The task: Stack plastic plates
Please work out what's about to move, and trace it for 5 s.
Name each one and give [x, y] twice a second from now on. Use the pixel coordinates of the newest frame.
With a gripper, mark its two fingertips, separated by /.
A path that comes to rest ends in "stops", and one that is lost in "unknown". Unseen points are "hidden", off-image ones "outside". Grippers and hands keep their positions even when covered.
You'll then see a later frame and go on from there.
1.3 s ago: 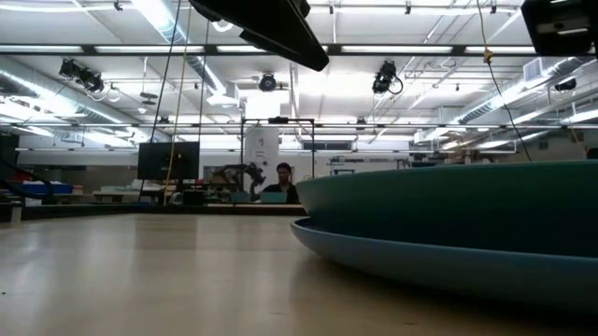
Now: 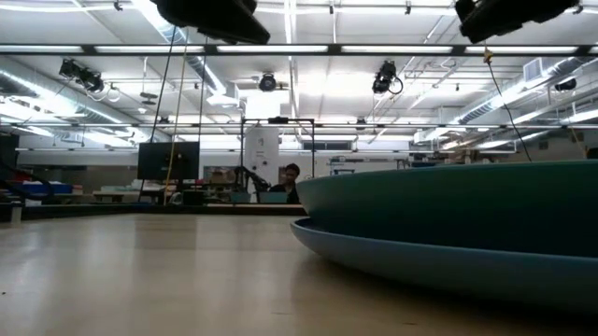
robot's left gripper: [270, 39]/[264, 35] [234, 61]/[230, 59] [194, 69]/[192, 68] [174, 66]/[173, 66] [152, 77]/[152, 76] [140, 74]/[139, 74] [138, 58]/[137, 58] stops
robot's right gripper: [476, 29]/[466, 34] [431, 14]/[427, 19] [421, 26]/[419, 29] [443, 34]/[442, 37] [461, 51]/[461, 54] [459, 62]/[459, 65] [458, 71]/[458, 74] stops

